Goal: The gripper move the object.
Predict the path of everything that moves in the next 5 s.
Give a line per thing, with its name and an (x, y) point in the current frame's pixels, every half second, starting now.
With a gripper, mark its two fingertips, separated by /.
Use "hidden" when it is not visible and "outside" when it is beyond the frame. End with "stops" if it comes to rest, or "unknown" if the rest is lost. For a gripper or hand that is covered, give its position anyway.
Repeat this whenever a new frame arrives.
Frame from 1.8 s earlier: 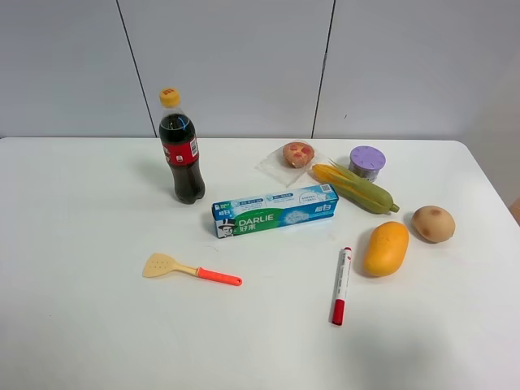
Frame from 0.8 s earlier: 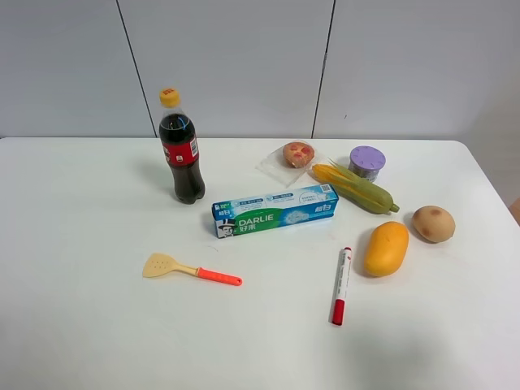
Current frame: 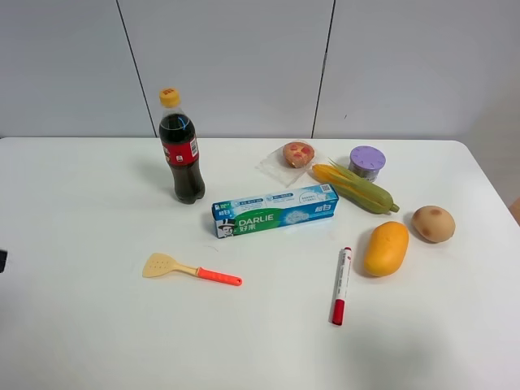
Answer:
blue-green Darlie toothpaste box: (275, 210) (275, 210) (275, 210) (275, 210) (275, 210) (275, 210) (275, 211) (275, 211) (273, 201) (240, 130) (70, 53)
black robot gripper: outside (76, 197)/(25, 142) (206, 215)/(185, 176) (269, 198)/(253, 174) (277, 212)/(262, 189) (280, 220)/(265, 198) (275, 225)/(263, 203) (271, 230)/(261, 208) (270, 220)/(259, 199) (258, 147)/(223, 130) (103, 52)/(29, 35)

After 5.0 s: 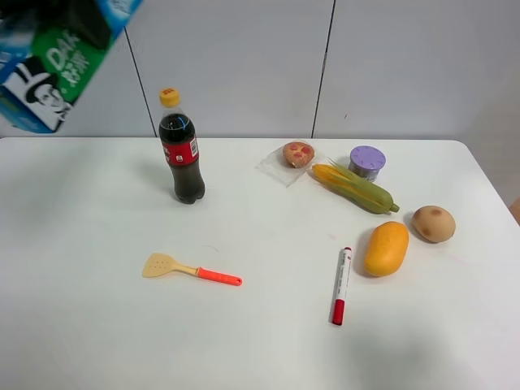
blue-green Darlie toothpaste box: (70, 46) (65, 138) (73, 200) (94, 212) (103, 219) stops
black robot gripper: (104, 44)/(28, 26) (93, 142)/(40, 134) (95, 207)/(59, 205) (111, 221)/(82, 218) (119, 227)/(91, 225) (133, 228)/(77, 226) (111, 172)/(58, 182) outside outside outside outside

